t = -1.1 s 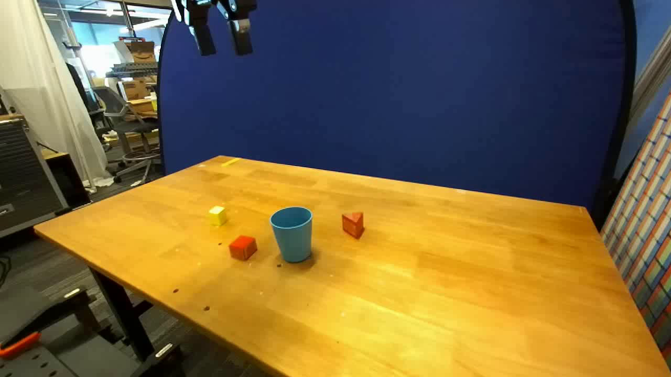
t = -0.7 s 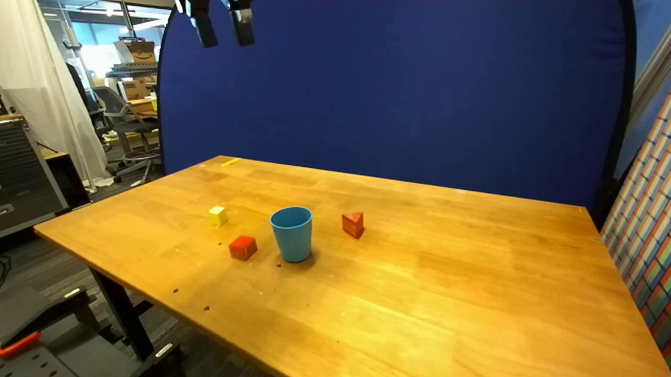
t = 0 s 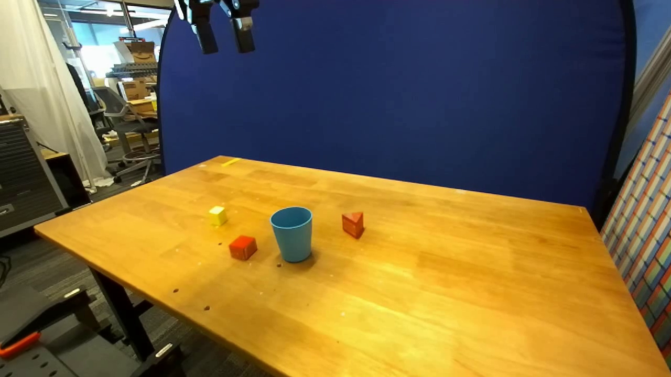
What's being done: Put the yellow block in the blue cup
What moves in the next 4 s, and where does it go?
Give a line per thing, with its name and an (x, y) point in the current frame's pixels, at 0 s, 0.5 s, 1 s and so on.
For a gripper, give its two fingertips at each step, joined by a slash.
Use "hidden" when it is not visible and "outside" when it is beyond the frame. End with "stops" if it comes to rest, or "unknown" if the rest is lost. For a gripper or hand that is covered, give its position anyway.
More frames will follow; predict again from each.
yellow block: (217, 216) (217, 216) (217, 216) (217, 216) (217, 216) (224, 211) (258, 199) (274, 212) (290, 226)
gripper: (248, 51)/(214, 53) (252, 137)/(221, 130) (234, 174)/(206, 166) (233, 208)/(208, 199) (228, 223)/(211, 216) (230, 221)/(223, 217) (271, 197)/(265, 193) (294, 180)/(291, 175) (293, 203)/(292, 196)

